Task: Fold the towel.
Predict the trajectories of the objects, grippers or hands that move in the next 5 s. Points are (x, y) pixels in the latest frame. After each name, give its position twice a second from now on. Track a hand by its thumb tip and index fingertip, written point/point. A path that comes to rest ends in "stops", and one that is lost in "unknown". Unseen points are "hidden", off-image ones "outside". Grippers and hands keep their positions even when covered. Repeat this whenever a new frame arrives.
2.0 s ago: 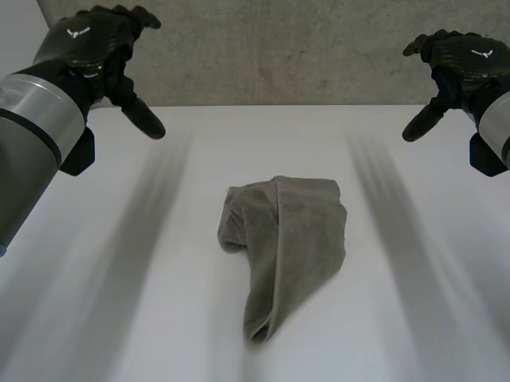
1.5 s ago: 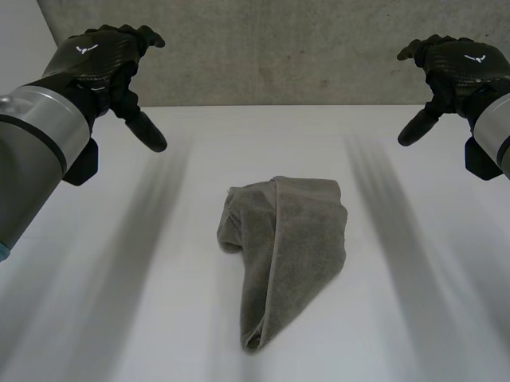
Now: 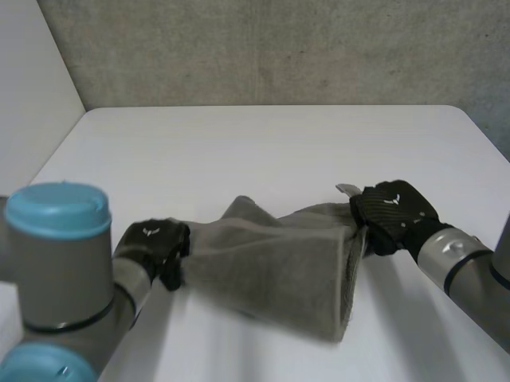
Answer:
gray towel: (273, 265) (273, 277) (271, 282) (297, 165) (292, 134) (259, 203) (256, 220) (253, 218) (250, 216) (241, 226) (241, 226)
left black robot hand: (173, 286)/(186, 251) (229, 270)/(251, 193) (304, 311)/(335, 237) (207, 132)/(219, 95) (154, 99)/(155, 79) (161, 224)/(162, 174) (156, 247)/(152, 166) (136, 260)/(127, 183) (116, 272)/(103, 199) (122, 280)/(125, 196) (136, 312)/(160, 236)
right black robot hand: (371, 244)/(356, 222) (368, 259)/(353, 235) (383, 256)/(371, 232) (427, 105)/(417, 89) (419, 90)/(408, 73) (366, 223)/(352, 198) (362, 253)/(349, 232) (361, 257)/(348, 236) (360, 261)/(347, 240) stops

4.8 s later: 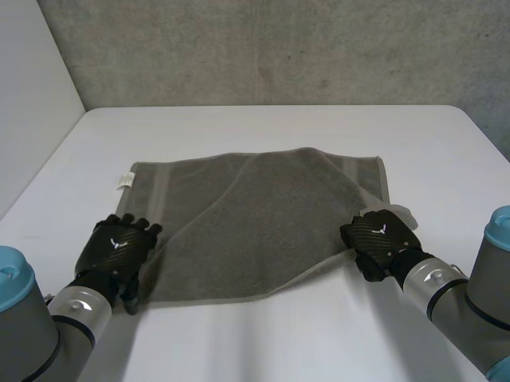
gray towel: (241, 226) (241, 226) (249, 219) (252, 214) (252, 213) (252, 211) (255, 209) stops
left black robot hand: (133, 310)/(159, 228) (139, 315)/(162, 247) (139, 282)/(154, 243) (136, 274)/(149, 239) (137, 278)/(151, 242) (135, 278)/(148, 241) (130, 274)/(142, 236) (129, 277)/(142, 239) stops
right black robot hand: (360, 263)/(346, 242) (360, 263)/(346, 243) (360, 265)/(346, 245) (361, 265)/(347, 244) (364, 261)/(351, 238) (374, 266)/(356, 235) (398, 264)/(367, 218) (414, 230)/(389, 195) (414, 220)/(400, 205) (412, 235)/(393, 216) (406, 241)/(387, 225)

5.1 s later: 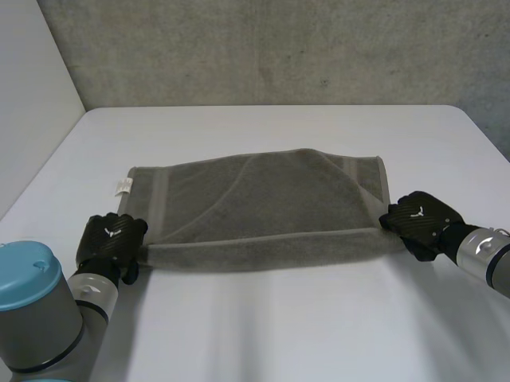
gray towel: (258, 212) (307, 156) (298, 118) (289, 79) (279, 144) (281, 199) (280, 195) (278, 197) (279, 199) (288, 199) (288, 202)
left black robot hand: (129, 281)/(143, 242) (90, 206)/(106, 155) outside outside (142, 228)/(154, 196) (128, 218)/(141, 182) (149, 188)/(161, 159) (168, 177)/(179, 126) (157, 213)/(162, 141) (156, 232)/(158, 157) (157, 237)/(158, 162)
right black robot hand: (405, 242)/(386, 226) (469, 117)/(460, 96) (473, 70)/(465, 56) (477, 22)/(470, 16) (431, 136)/(421, 124) (425, 202)/(413, 184) (415, 180)/(403, 162) (394, 179)/(379, 135) (417, 221)/(397, 162) (437, 224)/(424, 193) (398, 221)/(382, 188)

